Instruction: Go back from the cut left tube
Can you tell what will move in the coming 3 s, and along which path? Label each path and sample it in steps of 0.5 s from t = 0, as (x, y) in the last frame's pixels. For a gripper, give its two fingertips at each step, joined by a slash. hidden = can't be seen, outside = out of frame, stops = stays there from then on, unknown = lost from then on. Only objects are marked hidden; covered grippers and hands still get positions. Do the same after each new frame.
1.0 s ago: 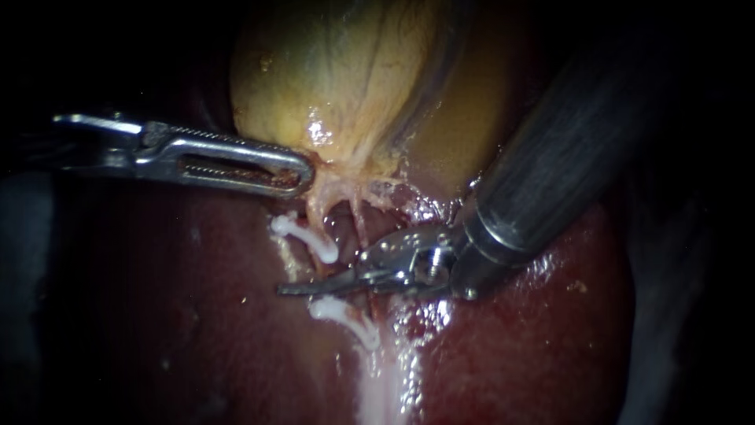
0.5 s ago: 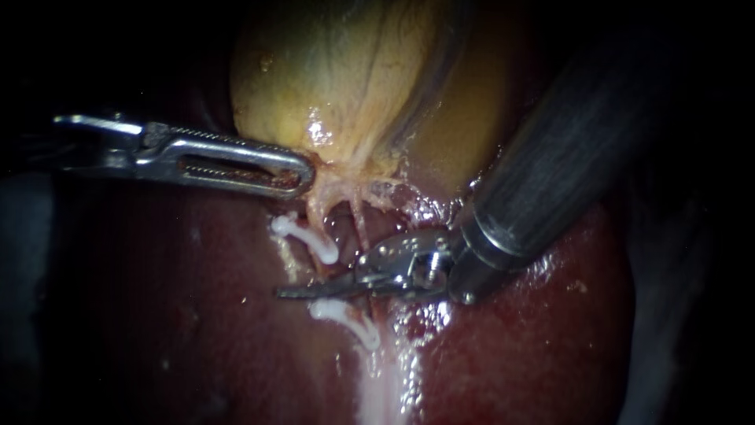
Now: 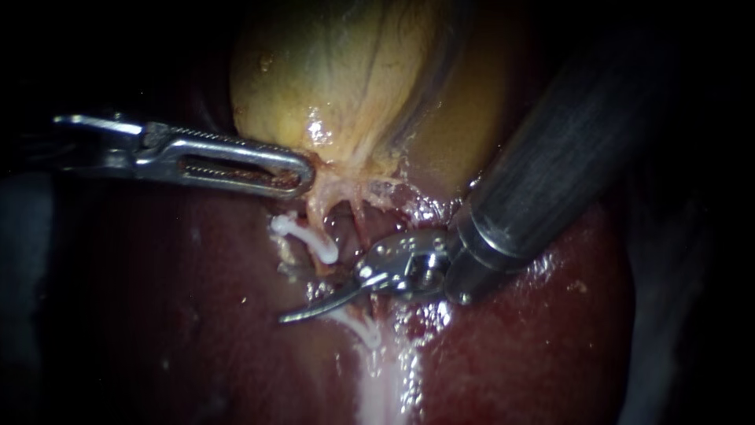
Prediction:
white surgical clip: (306, 237) (317, 239) (329, 242) (317, 240) (314, 240) (332, 253) (341, 260)
pale orange tissue tube: (320, 233) (328, 230) (336, 228) (325, 231) (322, 231) (343, 242) (354, 248)
left gripper: (313, 174)/(309, 184) (312, 173)/(309, 184) (312, 172)/(308, 183) (311, 172)/(308, 183) (314, 173)/(311, 184) (340, 187)/(334, 200) (354, 195)/(348, 208)
right gripper (scissors): (295, 290)/(278, 320) (329, 281)/(324, 324) (363, 272)/(370, 327) (427, 240)/(438, 305) (462, 211)/(475, 281) stops

